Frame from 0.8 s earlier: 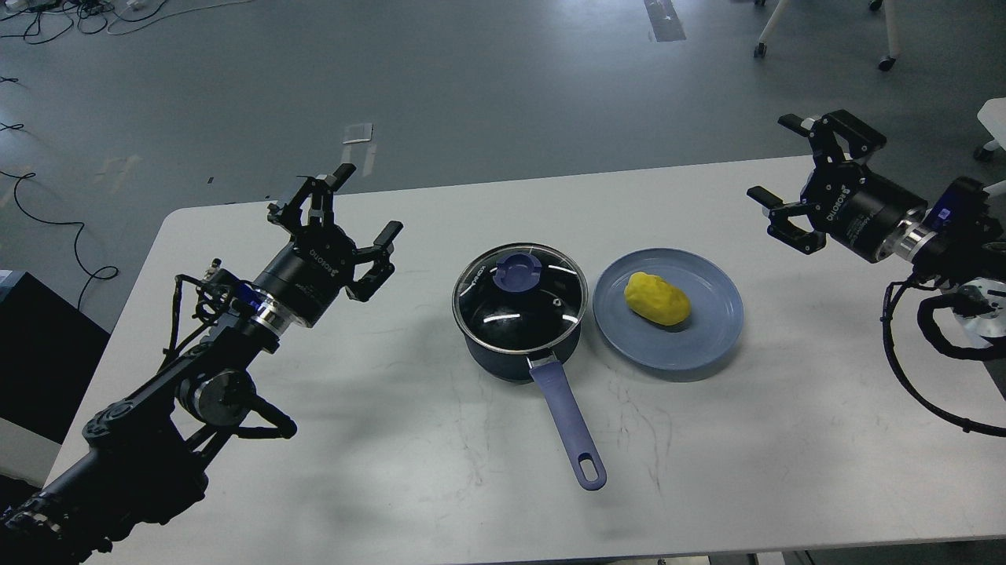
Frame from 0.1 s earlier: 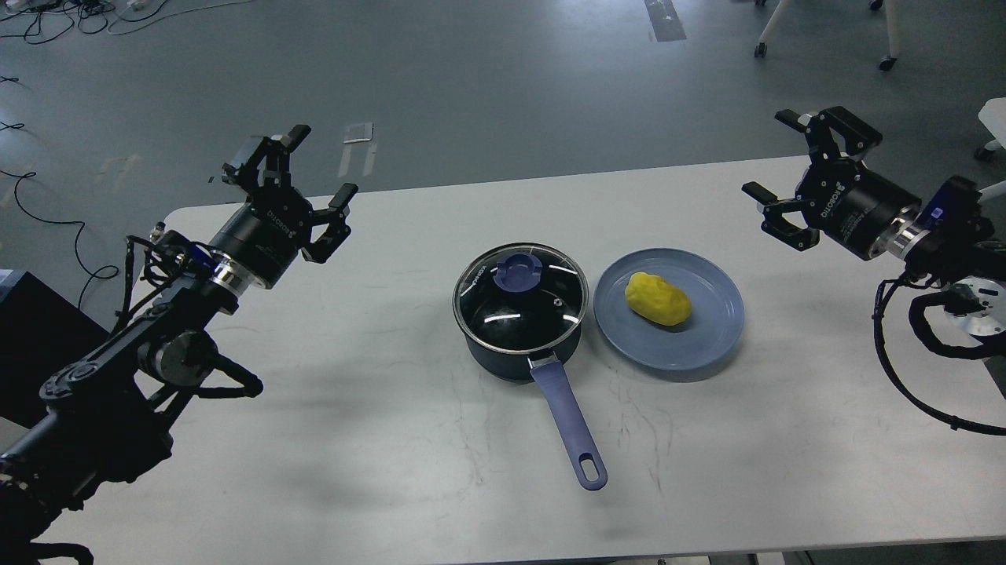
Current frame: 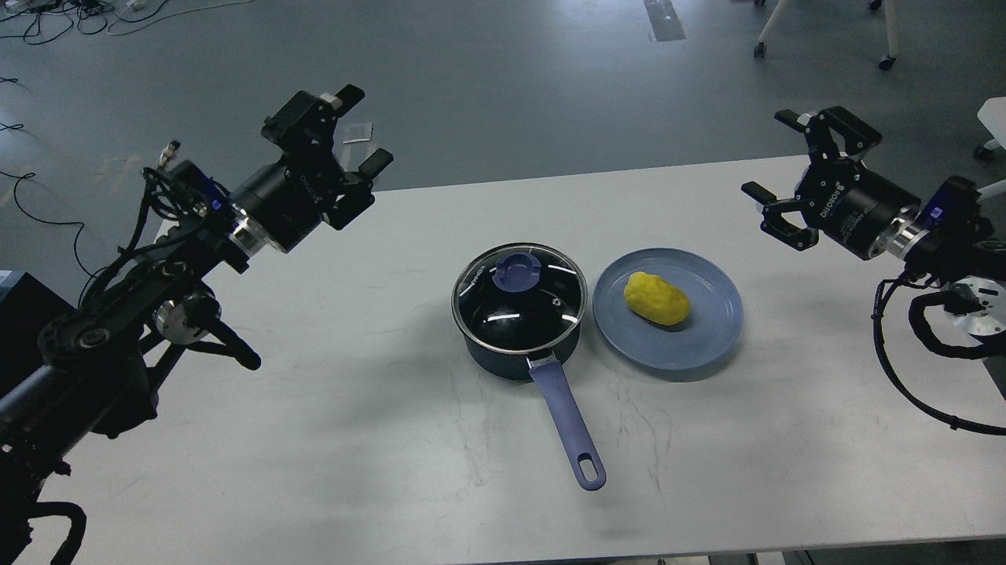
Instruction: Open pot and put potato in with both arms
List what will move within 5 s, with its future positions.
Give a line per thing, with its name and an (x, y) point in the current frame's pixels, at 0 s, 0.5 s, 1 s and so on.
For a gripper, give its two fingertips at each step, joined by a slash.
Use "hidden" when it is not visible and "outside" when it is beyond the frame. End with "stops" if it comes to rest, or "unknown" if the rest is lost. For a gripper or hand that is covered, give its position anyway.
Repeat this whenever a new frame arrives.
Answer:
glass lid with blue knob: (520, 298) (520, 298) (520, 298) (520, 298) (522, 297) (514, 277) (407, 284) (273, 341) (253, 372) stops
robot's left gripper: (335, 88)/(371, 147) (542, 238)/(500, 210) (545, 283)/(507, 240) (548, 292)/(510, 249) (551, 297)/(521, 261) (547, 275)/(530, 255) (404, 228)/(385, 208) (281, 335)/(258, 320) (263, 361)/(234, 347) (273, 368)/(224, 349) (283, 183)/(254, 208)

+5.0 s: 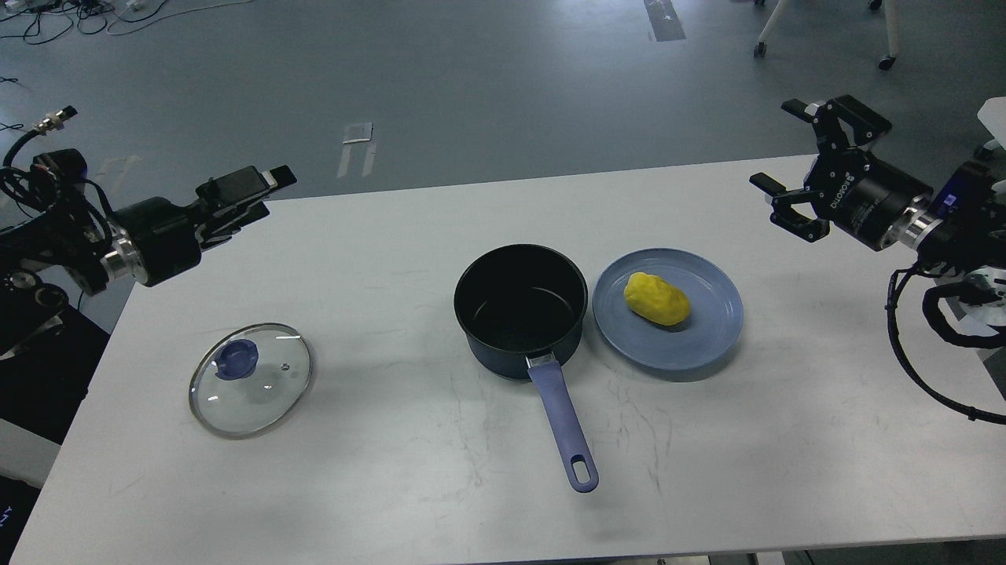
yellow potato: (657, 298) (657, 298) (657, 298) (657, 298) (657, 298) (655, 299) (648, 245) (605, 226) (559, 275) (513, 323) (499, 333)
robot's left gripper: (285, 178)/(257, 205) (278, 79)/(312, 143) (265, 61)/(306, 127) (267, 65)/(307, 131) (269, 70)/(309, 135) (268, 74)/(307, 138) (258, 69)/(300, 134) (258, 61)/(301, 127) stops
robot's right gripper: (791, 104)/(757, 171) (713, 134)/(737, 177) (666, 237)/(714, 207) (652, 288)/(692, 252) (634, 308)/(671, 270) (634, 306)/(656, 284) (648, 260)/(659, 251) (550, 221)/(563, 212) (499, 284)/(523, 265) (504, 293)/(545, 263) (571, 123)/(616, 131)

